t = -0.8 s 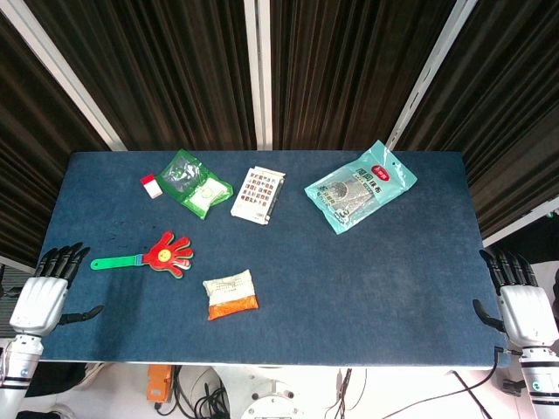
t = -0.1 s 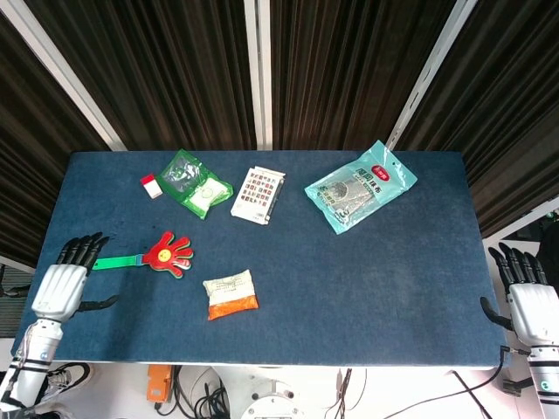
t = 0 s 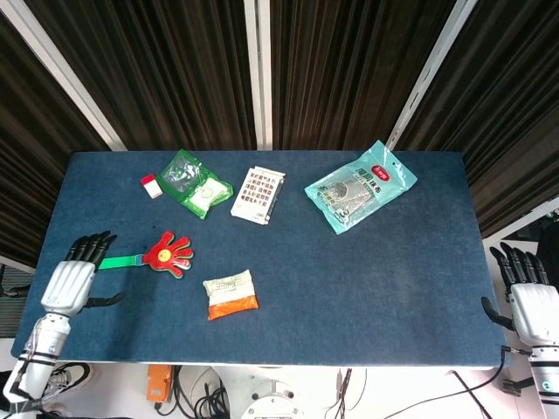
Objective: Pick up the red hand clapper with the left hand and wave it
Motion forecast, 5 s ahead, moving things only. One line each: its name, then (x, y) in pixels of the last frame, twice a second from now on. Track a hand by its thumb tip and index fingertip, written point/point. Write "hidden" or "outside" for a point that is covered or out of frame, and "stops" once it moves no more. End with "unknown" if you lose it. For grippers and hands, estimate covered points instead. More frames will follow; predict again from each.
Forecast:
red hand clapper with green handle: (152, 257) (152, 257) (152, 257) (152, 256) (154, 253) (151, 244) (150, 244) (147, 243) (137, 237) (133, 230) (86, 202)
left robot hand: (123, 295)/(116, 236) (134, 286)/(131, 233) (144, 277)/(143, 232) (145, 269)/(147, 241) (145, 262)/(148, 240) (146, 254)/(146, 237) (145, 253)/(147, 235) (139, 257)/(142, 211) (133, 255)/(133, 224) (128, 248)/(126, 225) (98, 230)/(107, 207)
right robot hand: (483, 298)/(491, 248) (489, 298)/(499, 247) stops

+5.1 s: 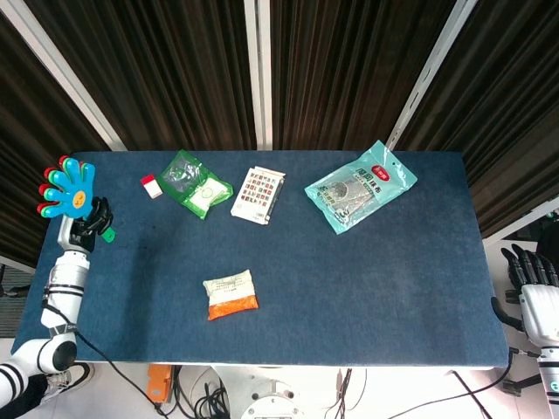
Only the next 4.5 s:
red hand clapper with green handle: (75, 196) (133, 229) (142, 226) (85, 196) (123, 221) (132, 222) (127, 208) (155, 232) (166, 231) (181, 245)
left robot hand: (91, 226)/(103, 203) (123, 240)/(129, 220) (134, 235)/(140, 216) (104, 227)/(109, 208) (125, 235)/(130, 219) (133, 237)/(139, 220) (133, 233)/(138, 213) (147, 238)/(150, 222) (160, 239)/(161, 224) (172, 254)/(175, 215)

